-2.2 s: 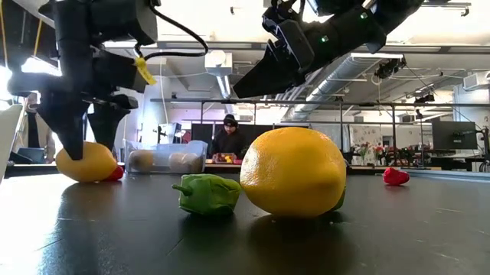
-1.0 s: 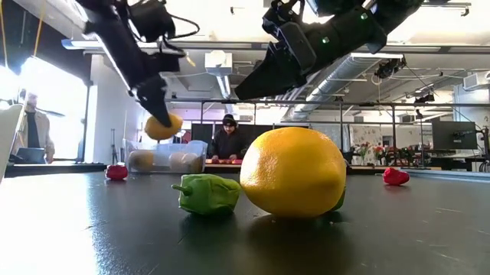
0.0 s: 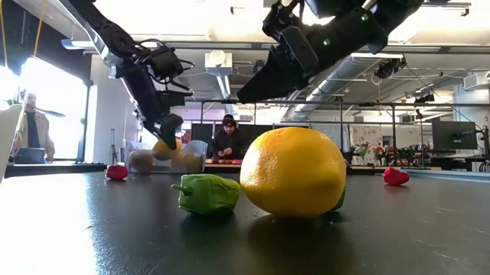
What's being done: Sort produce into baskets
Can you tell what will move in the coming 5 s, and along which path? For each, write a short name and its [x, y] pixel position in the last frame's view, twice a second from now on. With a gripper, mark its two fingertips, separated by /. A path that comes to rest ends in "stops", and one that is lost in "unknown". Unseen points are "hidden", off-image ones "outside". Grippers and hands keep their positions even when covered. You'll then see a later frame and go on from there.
yellow lemon: [167, 149] [168, 155] [169, 160] stops
small red pepper: [116, 173] [116, 173] [116, 173] [116, 173] [116, 173] [116, 173] [115, 173] [118, 173] [199, 130] [332, 50] [386, 14]
left gripper: [174, 148]/[165, 145] [174, 136]/[168, 134] [175, 121]/[171, 119] [169, 91]/[165, 90] [152, 71]/[148, 72] [145, 72]/[142, 74] stops
right gripper: [242, 102]/[237, 95] [245, 106]/[240, 100] [245, 113]/[240, 108] [222, 121]/[219, 116] [180, 127]/[178, 123] [125, 147]/[129, 145] [105, 167]/[115, 165] [116, 171]/[121, 169] [197, 125]/[203, 125] [327, 46]/[336, 44] [380, 8]/[392, 7]

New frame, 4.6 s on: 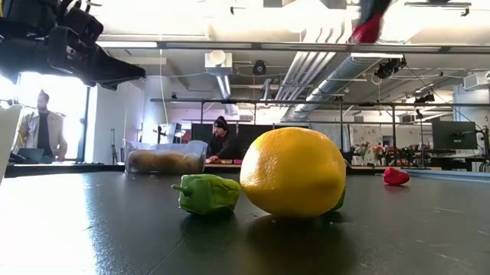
small red pepper: [367, 29] [393, 9] [476, 54] hidden hidden hidden hidden hidden hidden hidden hidden
right gripper: [361, 25]/[372, 23] [387, 2]/[399, 1] [476, 46]/[478, 40] outside outside outside outside outside [397, 138]/[419, 137] [387, 163]/[406, 158] [385, 165]/[403, 160]

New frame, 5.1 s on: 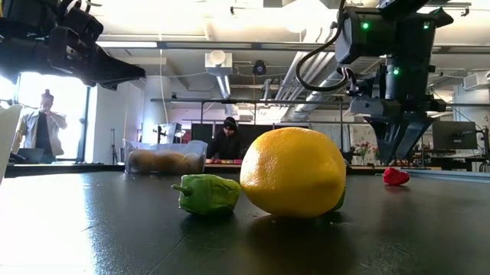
small red pepper: [395, 176] [388, 160] [380, 143] [373, 126] [413, 92] hidden hidden hidden hidden hidden hidden
right gripper: [384, 165]/[403, 160] [381, 154]/[396, 150] [378, 144]/[389, 140] [375, 133]/[383, 130] [418, 102]/[425, 98] outside outside outside outside outside outside

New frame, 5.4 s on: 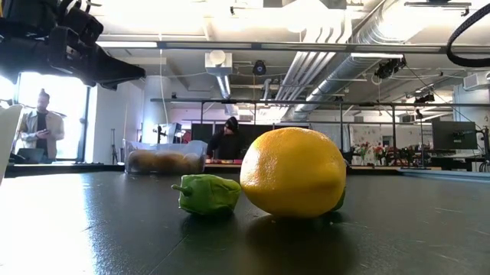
yellow lemon: [293, 173] [293, 173] [293, 173] [293, 173] [293, 173] [293, 173] [293, 173] [293, 173] [295, 173] [304, 173] [305, 173]
small green pepper: [208, 194] [208, 194] [208, 194] [208, 194] [208, 194] [208, 194] [208, 194] [208, 194] [210, 185] [215, 152] [79, 57]
left gripper: [145, 73]/[142, 74] [145, 73]/[142, 74] [146, 68]/[143, 70] [147, 63]/[144, 65] [154, 74]/[158, 76] [162, 86]/[172, 87] [169, 112]/[192, 110] [177, 160]/[220, 150] [182, 180]/[225, 165] [198, 138]/[216, 132] [55, 41]/[86, 42]
right gripper: outside [481, 30]/[476, 24] [404, 64]/[400, 59] [308, 107]/[305, 102] [297, 103]/[294, 99] [285, 98]/[282, 95] [279, 96]/[276, 93] [281, 98]/[278, 94] [281, 98]/[278, 94] [281, 100]/[278, 96] [282, 104]/[280, 100]

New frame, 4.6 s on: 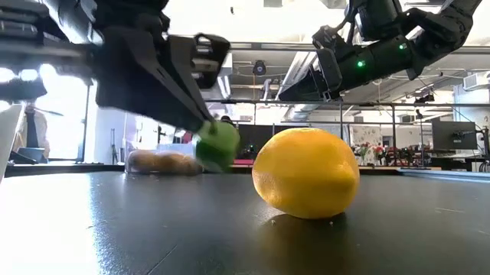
yellow lemon: [305, 173] [305, 173] [305, 173] [305, 173] [305, 173] [305, 173] [305, 173] [305, 173] [294, 172] [263, 160] [222, 141]
small green pepper: [216, 146] [44, 35] hidden hidden hidden hidden hidden hidden hidden hidden hidden
left gripper: [201, 129]/[214, 126] [19, 19]/[54, 21] outside outside outside [73, 57]/[88, 50] [112, 58]/[124, 57] [138, 61]/[146, 62] [142, 63]/[149, 64] [141, 67]/[151, 72] [139, 74]/[156, 85]
right gripper: [281, 100]/[278, 96] [283, 105]/[280, 101] [283, 107]/[281, 103] [284, 109]/[281, 105] [279, 93]/[275, 88] [298, 93]/[294, 86] [283, 95]/[294, 111] [301, 139]/[309, 147] [320, 174]/[319, 167] [291, 167]/[292, 161] [244, 150]/[248, 146]

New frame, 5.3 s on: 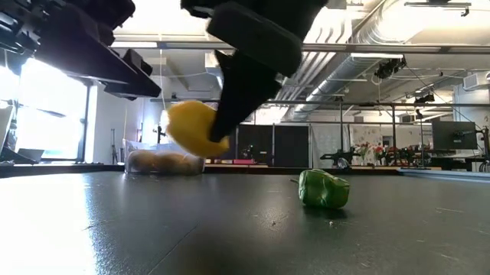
yellow lemon: [198, 129] [155, 99] [147, 88] [156, 97] [162, 107] [164, 115] [156, 140] [156, 158] stops
left gripper: [138, 79]/[159, 92] [133, 75]/[152, 92] [135, 74]/[147, 89] [149, 88]/[156, 97] [164, 105]/[165, 107] [169, 114]/[163, 114] [161, 137]/[153, 135] [160, 140]/[145, 135] [168, 132]/[158, 129] [171, 105]/[167, 105] [164, 84]/[160, 86]
right gripper: [215, 139]/[222, 137] [173, 113]/[182, 115] [162, 102]/[171, 105] [184, 113]/[193, 112] [213, 126]/[218, 122] [220, 125]/[225, 122] [218, 124]/[223, 121] [217, 124]/[221, 121] [229, 118]/[234, 115] [210, 157]/[217, 153] [243, 142]/[249, 138]

